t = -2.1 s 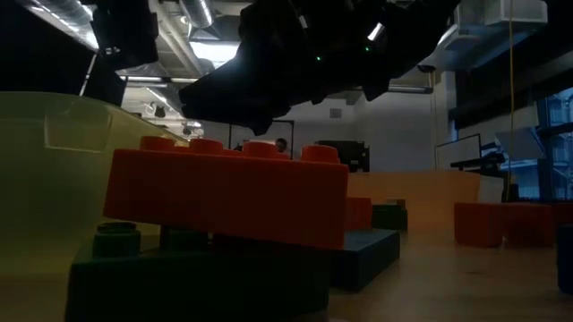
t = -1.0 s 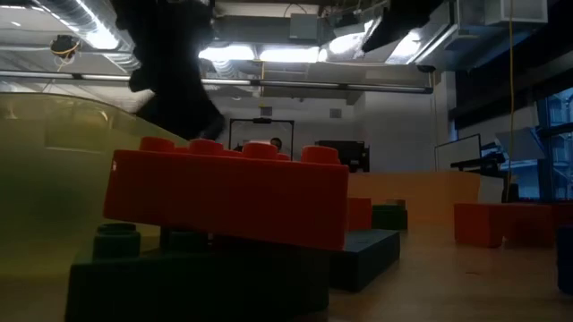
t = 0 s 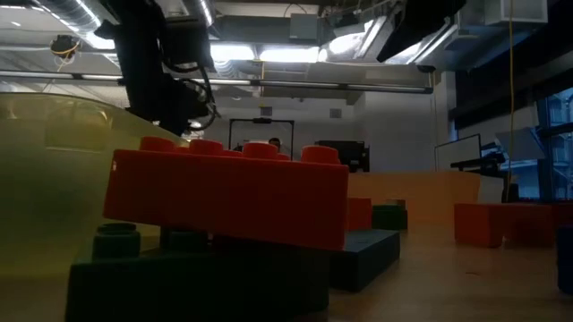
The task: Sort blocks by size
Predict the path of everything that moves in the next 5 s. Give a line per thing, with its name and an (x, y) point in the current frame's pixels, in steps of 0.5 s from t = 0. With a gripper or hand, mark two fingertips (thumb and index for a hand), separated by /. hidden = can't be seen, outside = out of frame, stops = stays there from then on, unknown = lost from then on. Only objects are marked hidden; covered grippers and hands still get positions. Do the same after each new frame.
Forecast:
robot's left gripper: (163, 167)/(174, 167) (165, 187)/(177, 187) (146, 201)/(154, 203) (172, 184)/(177, 184) (201, 99)/(203, 92) (123, 119)/(117, 103) (155, 133)/(153, 116) (224, 130)/(226, 121) (263, 111)/(267, 104) (260, 117)/(264, 114) (250, 124)/(255, 123)
robot's right gripper: (382, 57)/(378, 61) (383, 58)/(379, 61) (383, 58)/(379, 61) (383, 58)/(379, 61) (405, 66)/(401, 74) (419, 72)/(412, 82) (457, 82)/(450, 92) (482, 78)/(470, 85) (536, 162)/(519, 162) (501, 166)/(495, 165) (523, 143)/(520, 148)

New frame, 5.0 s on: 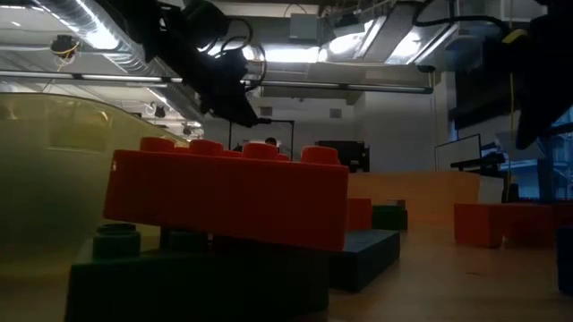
small red block: (548, 222) (548, 222) (548, 222) (548, 222) (548, 222) (535, 221) (514, 182) (432, 117) (421, 146) (417, 193) (415, 211)
robot's left gripper: (250, 124)/(255, 123) (247, 125)/(253, 124) (247, 126)/(253, 124) (249, 126)/(256, 123) (253, 124)/(259, 120) (253, 124)/(259, 120) (252, 124)/(259, 120) (245, 126)/(253, 123) (233, 134)/(243, 130) (218, 149)/(226, 149) (200, 159)/(209, 159)
robot's right gripper: (523, 143)/(520, 148) (545, 136)/(538, 140) (530, 142)/(512, 150) (570, 205)/(544, 205) (561, 195)/(532, 198) (571, 232)/(542, 230) (532, 197)/(524, 198) (431, 131)/(428, 130) (416, 146)/(413, 143) (408, 145)/(404, 141) (409, 145)/(404, 141)

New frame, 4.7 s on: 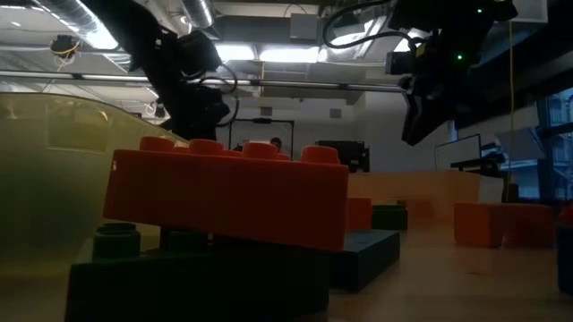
robot's left gripper: (207, 155)/(215, 155) (197, 161)/(206, 160) (195, 161)/(204, 161) (205, 156)/(213, 157) (196, 169)/(205, 170) (195, 172)/(204, 173) (195, 182)/(203, 183) (188, 175)/(180, 180) (183, 178)/(173, 182) (186, 200)/(175, 205) (193, 186)/(187, 189)

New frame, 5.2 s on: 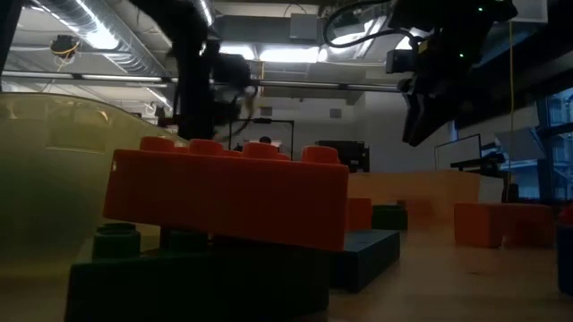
dark green block: (387, 217) (387, 217) (387, 217) (387, 217) (387, 217) (387, 217) (379, 208) (338, 161) (283, 100) (207, 84) (168, 90)
robot's left gripper: (201, 162)/(196, 164) (135, 99)/(130, 91) outside outside (7, 118)/outside (49, 115)/(30, 101) (55, 113)/(35, 98) (68, 114)/(52, 101) (77, 97)/(63, 81) (101, 30)/(88, 0) (103, 13)/outside
robot's right gripper: (410, 145)/(404, 142) (402, 142)/(397, 139) (403, 142)/(397, 139) (395, 131)/(383, 132) (404, 92)/(371, 100) (400, 188)/(362, 182) (394, 230)/(361, 217) (391, 216)/(369, 211) (297, 110)/(284, 110) (205, 84)/(199, 86) (179, 123)/(176, 121)

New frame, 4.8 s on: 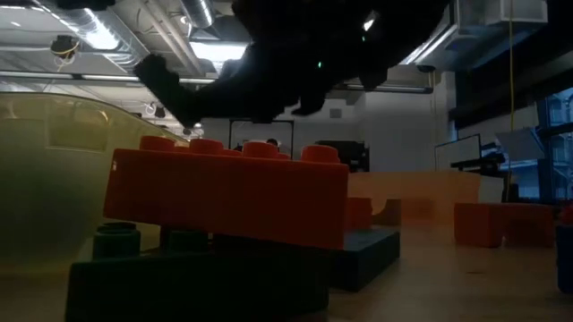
large orange-red studded brick: (227, 195) (227, 195) (227, 195) (227, 195) (227, 195) (227, 195) (227, 195) (225, 195) (220, 196) (275, 215) (388, 253)
large green studded brick: (197, 277) (197, 277) (197, 277) (197, 277) (197, 277) (197, 277) (197, 277) (192, 278) (182, 279) (175, 276) (172, 271)
robot's left gripper: (105, 10)/outside (103, 13)/outside outside outside (283, 52)/outside (287, 98)/(274, 56) (284, 95)/(269, 52) (270, 95)/(239, 57) (260, 166)/(220, 153) (275, 173)/(253, 160) (321, 101)/(304, 67)
robot's right gripper: (180, 110)/(177, 109) (177, 118)/(175, 120) (261, 100)/(256, 96) (378, 33)/(364, 42) (410, 35)/(393, 44) (412, 36)/(395, 46) stops

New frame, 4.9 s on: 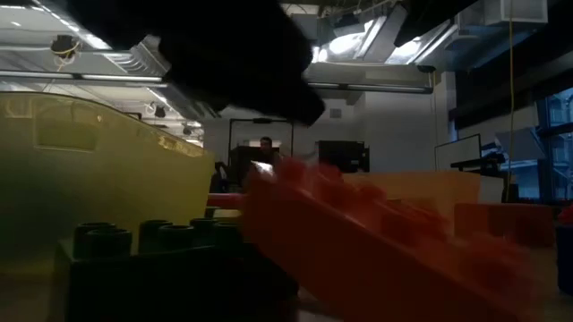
large orange-red studded brick: (385, 250) (399, 265) (413, 279) (419, 284) stops
large green studded brick: (172, 271) (172, 271) (172, 271) (172, 271) (172, 271) (172, 271) (170, 272) (172, 275) (172, 275) (139, 275) (119, 275)
translucent yellow bin: (92, 185) (92, 185) (92, 185) (92, 185) (92, 185) (92, 185) (92, 185) (92, 185) (92, 185) (101, 177) (121, 182)
hand on the left: outside outside outside outside outside outside outside (286, 180)/(282, 185) outside (107, 63)/(99, 65) (62, 64)/(55, 65)
robot's left gripper: (310, 118)/(295, 85) (357, 60)/(362, 5) (327, 100)/(339, 63) outside (262, 91)/outside (246, 167)/(237, 134) (248, 217)/(252, 196) (247, 221)/(259, 209) (223, 223)/(232, 215) (245, 247)/(262, 246) (226, 260)/(235, 262)
robot's right gripper: (415, 35)/(397, 46) (415, 35)/(397, 46) (417, 36)/(398, 47) (420, 37)/(400, 48) (423, 40)/(402, 50) (425, 41)/(404, 52) (425, 41)/(404, 51) (442, 38)/(421, 46) (461, 24)/(445, 37) (473, 83)/(456, 88) (469, 88)/(453, 93)

